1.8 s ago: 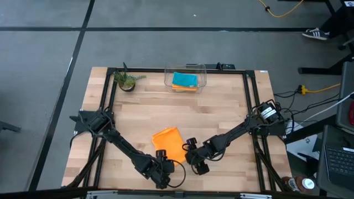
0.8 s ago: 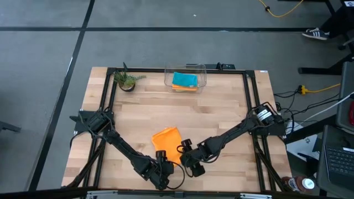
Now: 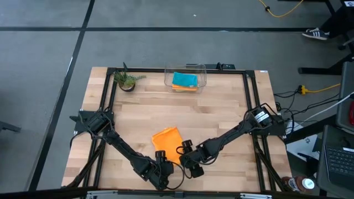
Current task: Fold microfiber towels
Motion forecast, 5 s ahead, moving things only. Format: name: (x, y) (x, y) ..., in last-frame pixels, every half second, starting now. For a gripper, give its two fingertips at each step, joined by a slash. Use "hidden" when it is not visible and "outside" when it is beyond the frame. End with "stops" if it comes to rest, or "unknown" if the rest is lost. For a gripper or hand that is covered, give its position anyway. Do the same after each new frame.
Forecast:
orange microfiber towel: (169, 147) (169, 147) (170, 148) (170, 148) (173, 151) (176, 163) (177, 168) (177, 169) (177, 167) stops
robot's left gripper: (168, 165)/(168, 174) (168, 165)/(168, 174) (168, 165)/(168, 174) (168, 166)/(168, 173) (169, 170)/(169, 170) (174, 181)/(174, 181) (175, 187)/(175, 187) (171, 175)/(171, 175) (169, 165)/(169, 166) (170, 165)/(170, 165) (169, 161)/(170, 167)
robot's right gripper: (188, 164)/(185, 156) (187, 164)/(186, 156) (188, 164)/(186, 155) (188, 164)/(186, 157) (189, 164)/(189, 163) (194, 173)/(194, 173) (191, 176)/(191, 175) (186, 164)/(186, 164) (185, 160)/(185, 160) (185, 161)/(185, 159) (184, 163)/(184, 156)

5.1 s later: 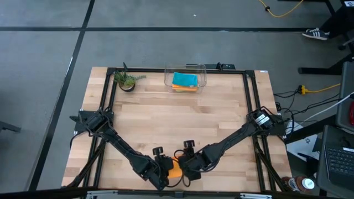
robot's left gripper: (169, 161)/(170, 168) (170, 160)/(170, 167) (167, 158)/(168, 165) (161, 166)/(162, 173) (165, 166)/(165, 173) (169, 171)/(168, 177) (171, 176)/(169, 182) (170, 174)/(168, 180) (171, 172)/(169, 178) (172, 170)/(170, 176) (169, 168)/(168, 174)
robot's right gripper: (184, 164)/(183, 155) (184, 162)/(183, 154) (187, 168)/(186, 159) (200, 142)/(198, 134) (197, 148)/(194, 142) (189, 154)/(187, 144) (181, 159)/(180, 149) (183, 166)/(181, 157) (179, 170)/(178, 161) (179, 171)/(178, 164) (179, 166)/(179, 165)

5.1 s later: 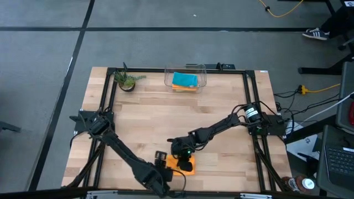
orange microfiber towel: (180, 165) (183, 125) (189, 79) (187, 78) (186, 77) (185, 74) stops
robot's left gripper: (166, 166)/(164, 173) (157, 160)/(157, 166) (157, 144)/(156, 150) (158, 127)/(157, 133) (157, 126)/(157, 131) (157, 127)/(157, 132) (156, 128)/(156, 134) (152, 116)/(153, 122) (146, 107)/(146, 112) stops
robot's right gripper: (178, 165)/(178, 165) (179, 129)/(179, 129) (185, 81)/(185, 80) (184, 73)/(184, 73) (184, 78)/(183, 75) (180, 71)/(180, 63) (187, 73)/(190, 66) (201, 91)/(203, 82) (211, 111)/(212, 102) (216, 111)/(217, 101) (222, 110)/(224, 100)

